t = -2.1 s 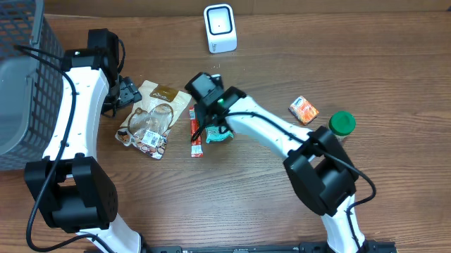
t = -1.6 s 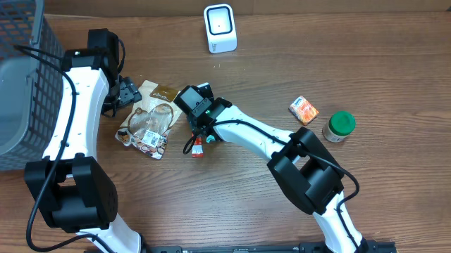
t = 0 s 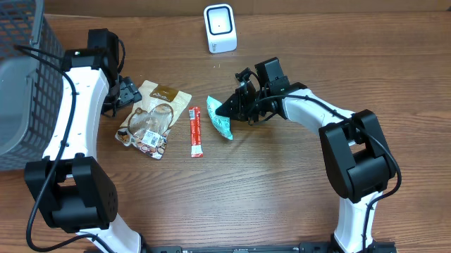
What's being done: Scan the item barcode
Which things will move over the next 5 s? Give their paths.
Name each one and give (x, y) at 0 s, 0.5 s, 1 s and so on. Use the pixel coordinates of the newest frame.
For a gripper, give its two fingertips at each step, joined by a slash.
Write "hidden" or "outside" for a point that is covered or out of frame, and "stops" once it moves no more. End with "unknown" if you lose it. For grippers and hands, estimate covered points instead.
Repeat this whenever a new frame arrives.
teal packet: (220, 118) (221, 124) (225, 123) (218, 126) (211, 130) (206, 131) (207, 133) (212, 135) (220, 135) (224, 137) (229, 137)
red stick sachet: (196, 131) (196, 131) (196, 131) (193, 131) (191, 131) (187, 129) stops
robot's right gripper: (220, 114)/(221, 115) (224, 121)/(225, 121) (229, 121)/(235, 123) (247, 122)/(258, 126) (222, 146)/(236, 147) (212, 137)/(228, 136) (212, 117)/(224, 116) (226, 132)/(239, 132) (215, 109)/(228, 110) (235, 126)/(252, 128) (246, 123)/(269, 126)

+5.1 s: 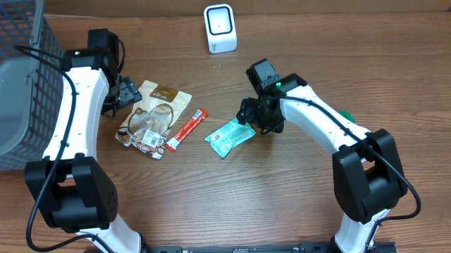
teal packet: (230, 137) (230, 137) (231, 137) (237, 135) (238, 109) (234, 67) (231, 25) (227, 7) (224, 4) (220, 17) (216, 28)
robot's right gripper: (245, 125)/(269, 128) (240, 130)/(263, 132) (238, 134)/(261, 136) (250, 136)/(251, 136) (256, 131)/(256, 131) (245, 93)/(246, 93) (250, 4)/(251, 4) (244, 3)/(245, 3) (232, 6)/(232, 6) (227, 22)/(227, 21) (216, 35)/(216, 34)

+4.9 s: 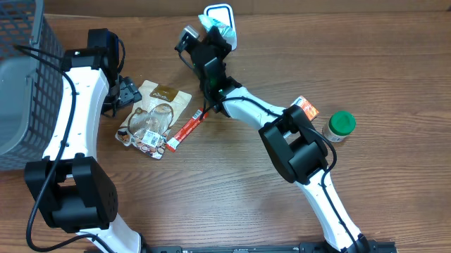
teal packet: (216, 27) (216, 32) (221, 13) (252, 63) (283, 114) (289, 124) stops
red stick sachet: (187, 129) (187, 129) (187, 129) (187, 129) (187, 129) (187, 129) (187, 129) (187, 129) (188, 130) (194, 130) (201, 128)
robot's right gripper: (216, 34)/(217, 33) (216, 38)/(216, 38) (227, 22)/(228, 22) (272, 75)/(273, 74) (294, 109)/(307, 107) (279, 102)/(306, 103) (202, 90)/(225, 91) (182, 121)/(182, 121) (187, 139)/(187, 139) (198, 146)/(201, 145) (197, 132)/(201, 131)

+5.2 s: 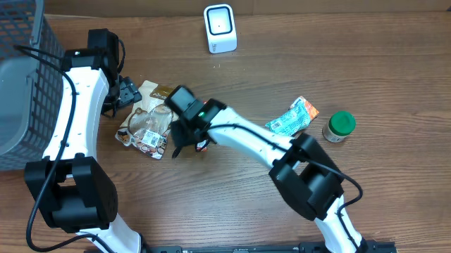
red stick sachet: (204, 126) (202, 126) hidden hidden hidden (207, 124) (207, 124) (209, 125) (212, 127) (215, 128) (217, 128)
robot's right gripper: (183, 141)/(187, 139) (194, 150)/(199, 148) (217, 152)/(227, 148) (241, 141)/(252, 138) (228, 137)/(240, 133) (224, 133)/(237, 129) (221, 132)/(234, 128) (222, 135)/(232, 132) (224, 137)/(236, 134) (226, 138)/(238, 135) (230, 137)/(243, 133)

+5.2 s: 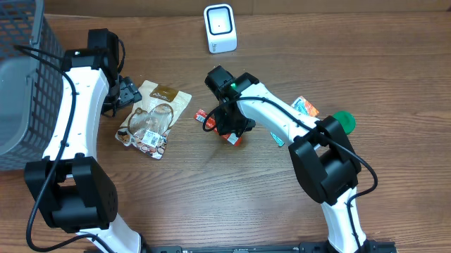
red stick sachet: (218, 128) (220, 127) (221, 126) (223, 126) (224, 106) (225, 86) (228, 88) (230, 94) (232, 93) (242, 86) (242, 84)
robot's right gripper: (228, 133)/(241, 130) (229, 135)/(243, 132) (232, 138)/(246, 135) (238, 138)/(240, 137) (241, 126)/(241, 126) (241, 111)/(241, 111) (246, 121)/(246, 121) (250, 121)/(250, 121) (252, 119)/(252, 119) (260, 113)/(260, 113) (258, 111)/(259, 111)

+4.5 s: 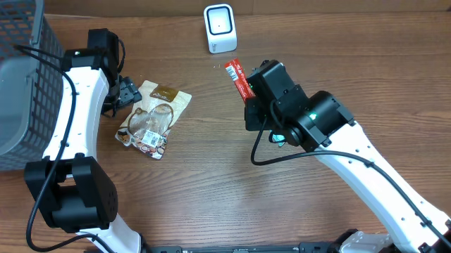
red stick sachet: (242, 86) (242, 84) (238, 83) (231, 65) hidden (225, 5) (228, 4) (232, 12) (235, 23) (236, 28) (232, 31)
robot's right gripper: (260, 113)/(260, 113) (258, 111)/(259, 111) (258, 111)/(258, 111) (252, 94)/(252, 94) (248, 0)/(249, 0) (242, 13)/(242, 13) (254, 19)/(254, 18) (248, 19)/(248, 19) (251, 33)/(251, 33) (254, 32)/(254, 32) (250, 36)/(250, 36)

